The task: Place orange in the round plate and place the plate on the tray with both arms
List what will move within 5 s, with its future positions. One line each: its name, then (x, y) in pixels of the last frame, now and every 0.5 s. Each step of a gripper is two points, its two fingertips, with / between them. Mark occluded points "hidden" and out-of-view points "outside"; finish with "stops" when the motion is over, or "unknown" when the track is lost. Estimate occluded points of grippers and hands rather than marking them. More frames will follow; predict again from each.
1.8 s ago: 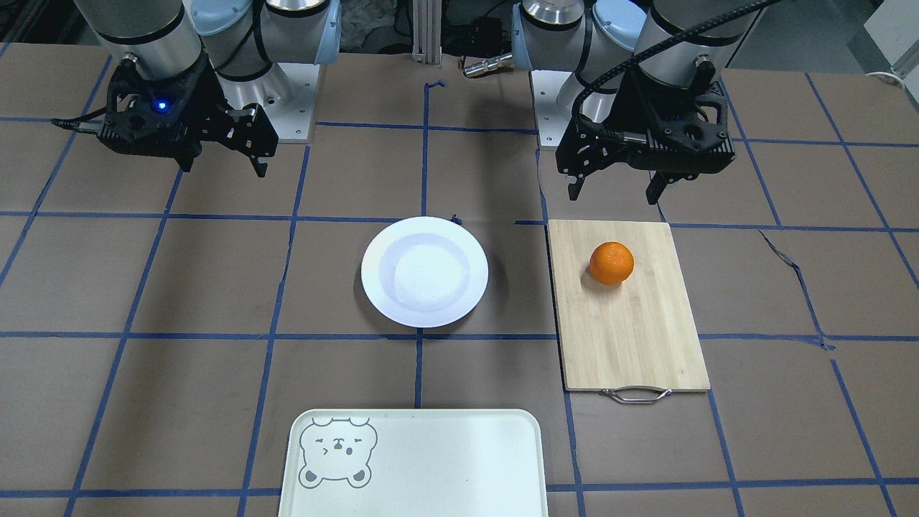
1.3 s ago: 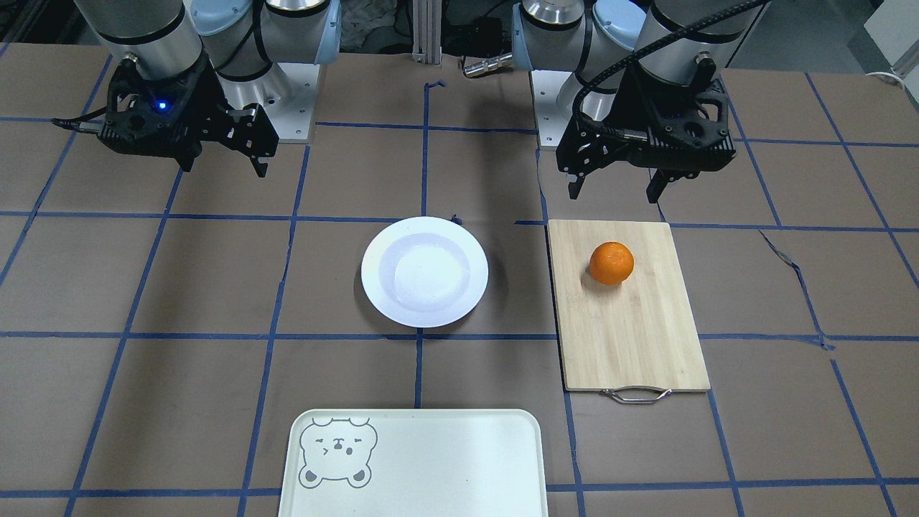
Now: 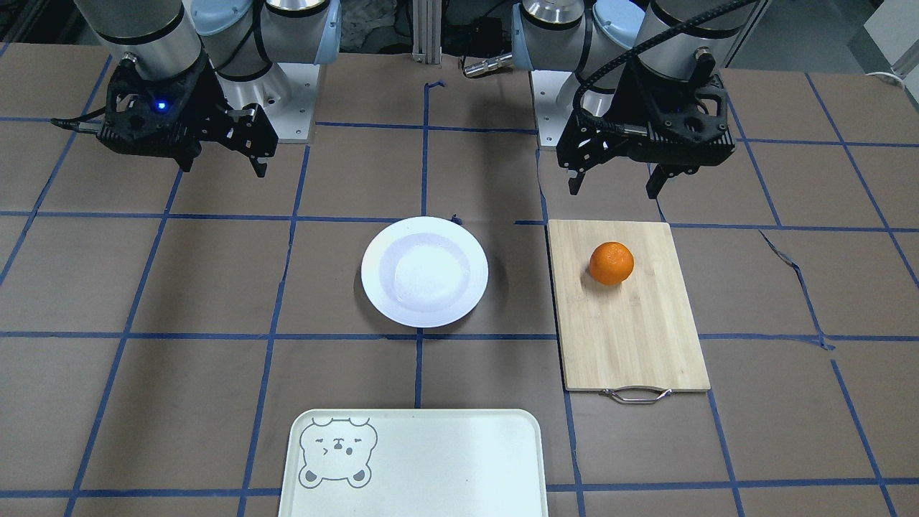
orange: (612, 263) (612, 263) (611, 263) (609, 263) (607, 264) (596, 264) (548, 262) (500, 260) (468, 263) (443, 266) (429, 269)
robot's left gripper: (646, 193)/(576, 190) (646, 193)/(576, 189) (641, 198)/(576, 197) (650, 226)/(595, 231) (644, 244)/(594, 250) (624, 254)/(585, 258) (617, 265)/(580, 268) (532, 253)/(495, 259) (459, 245)/(423, 250) (457, 253)/(411, 259) (474, 253)/(421, 259)
robot's right gripper: (261, 174)/(193, 169) (260, 174)/(193, 169) (260, 174)/(192, 169) (260, 174)/(193, 169) (259, 175)/(192, 170) (259, 175)/(191, 170) (259, 175)/(191, 169) (259, 174)/(192, 169) (260, 175)/(193, 170) (257, 180)/(189, 175) (249, 198)/(183, 192)

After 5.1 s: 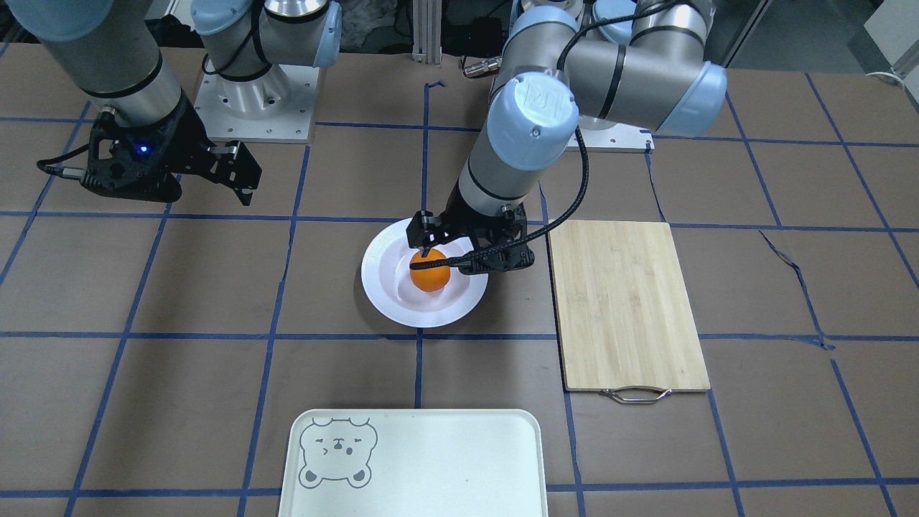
robot's left gripper: (480, 246)/(425, 252) (531, 182)/(469, 188) (584, 208)/(516, 209) (619, 209)/(551, 209) (620, 205)/(553, 205) stops
robot's right gripper: (247, 201)/(182, 196) (259, 229)/(202, 236) (309, 271)/(265, 284) (341, 285)/(303, 302) (370, 278)/(337, 300) (387, 275)/(357, 295) (390, 276)/(366, 292) (395, 272)/(372, 287) (398, 272)/(380, 285) (393, 277)/(388, 281) (391, 281)/(389, 283)

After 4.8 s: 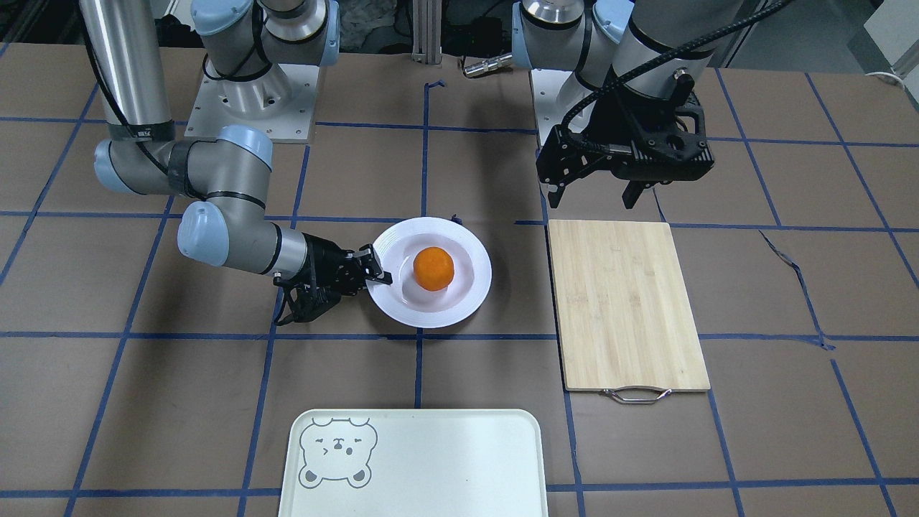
orange: (434, 269) (436, 278) (438, 288) (435, 337) (431, 400) (426, 462) (423, 485) stops
white round plate: (428, 271) (430, 282) (433, 292) (431, 337) (426, 393) (422, 450) (418, 470) stops
robot's right gripper: (391, 279)/(389, 281) (394, 281)/(392, 283) (396, 290)/(393, 292) (388, 344)/(385, 345) (377, 432)/(375, 432) (376, 466)/(374, 466) (376, 471)/(373, 471) (375, 472)/(360, 470) (365, 476)/(326, 473) (336, 466)/(289, 462) (275, 374)/(216, 364)

